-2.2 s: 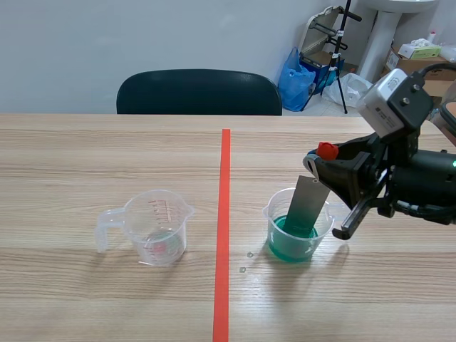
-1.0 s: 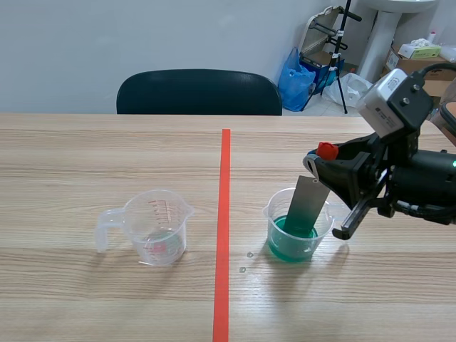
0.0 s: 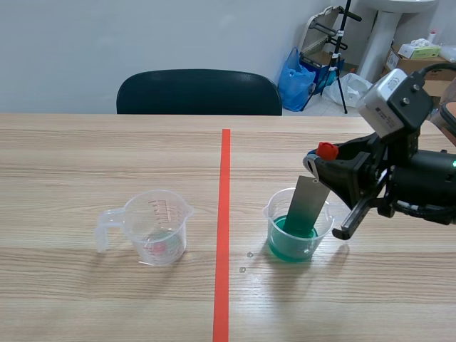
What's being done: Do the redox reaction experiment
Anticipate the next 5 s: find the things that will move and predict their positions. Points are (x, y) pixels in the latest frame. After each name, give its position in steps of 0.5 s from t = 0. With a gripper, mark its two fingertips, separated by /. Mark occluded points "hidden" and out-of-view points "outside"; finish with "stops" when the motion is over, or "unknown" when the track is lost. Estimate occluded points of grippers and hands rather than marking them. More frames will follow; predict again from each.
metal strip with red holder: (306, 203) (306, 203) (306, 203) (306, 203) (306, 203) (306, 202) (305, 201) (306, 179) (317, 147) (330, 136) (336, 133)
robot's right gripper: (312, 157)/(313, 155) (312, 157)/(313, 155) (312, 157)/(313, 155) (312, 157)/(313, 155) (312, 157)/(313, 155) (312, 157)/(313, 155) (306, 150)/(307, 149) (310, 121)/(312, 119) (322, 73)/(323, 72) (347, 56)/(348, 55) (347, 56)/(348, 55)

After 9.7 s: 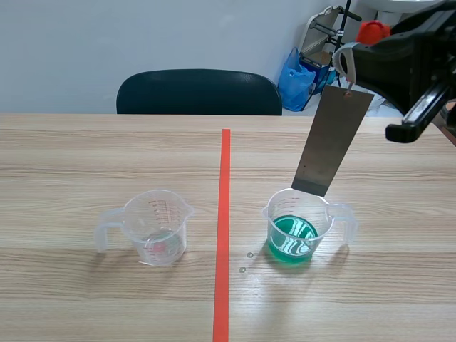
robot's left gripper: outside (145, 173)/(145, 173) (246, 186)/(246, 186) (265, 173)/(265, 173) (263, 174)/(263, 174) (203, 174)/(203, 174) (22, 198)/(22, 198) outside outside outside outside

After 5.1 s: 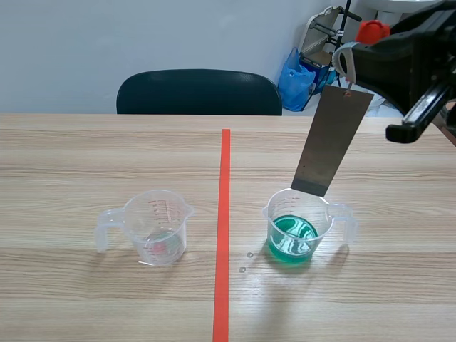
metal strip with red holder: (335, 130) (335, 130) (335, 130) (335, 130) (335, 130) (335, 130) (335, 130) (333, 131) (327, 143) (317, 169) (315, 194)
robot's right gripper: (346, 53)/(347, 51) (346, 52)/(347, 51) (346, 52)/(347, 51) (346, 52)/(347, 51) (346, 52)/(347, 51) (346, 52)/(347, 51) (346, 52)/(347, 51) (346, 51)/(347, 49) (342, 70)/(343, 69) (330, 112)/(331, 111) (322, 147)/(323, 146)

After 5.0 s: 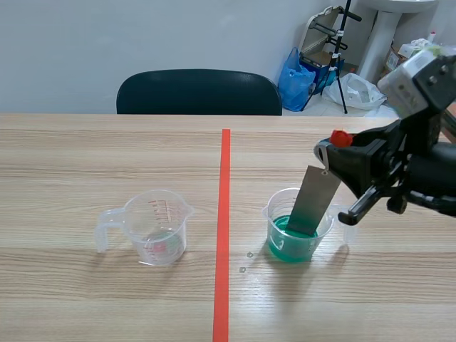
metal strip with red holder: (315, 194) (311, 197) (307, 200) stops
robot's right gripper: (322, 147)/(323, 146) (314, 155)/(315, 154) stops

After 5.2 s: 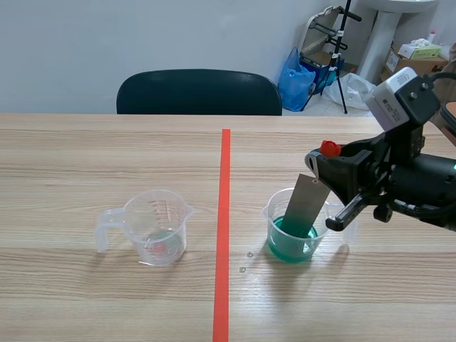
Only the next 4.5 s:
metal strip with red holder: (306, 202) (306, 202) (306, 202) (306, 202) (306, 202) (309, 186) (313, 170) (320, 157) (327, 144) (327, 146)
robot's right gripper: (314, 156)/(315, 155) (314, 156)/(315, 155) (314, 156)/(315, 155) (314, 156)/(315, 155) (316, 155)/(318, 154) (321, 131)/(322, 130) (321, 103)/(323, 102) (328, 87)/(329, 85) (333, 74)/(334, 72) (333, 74)/(334, 72)

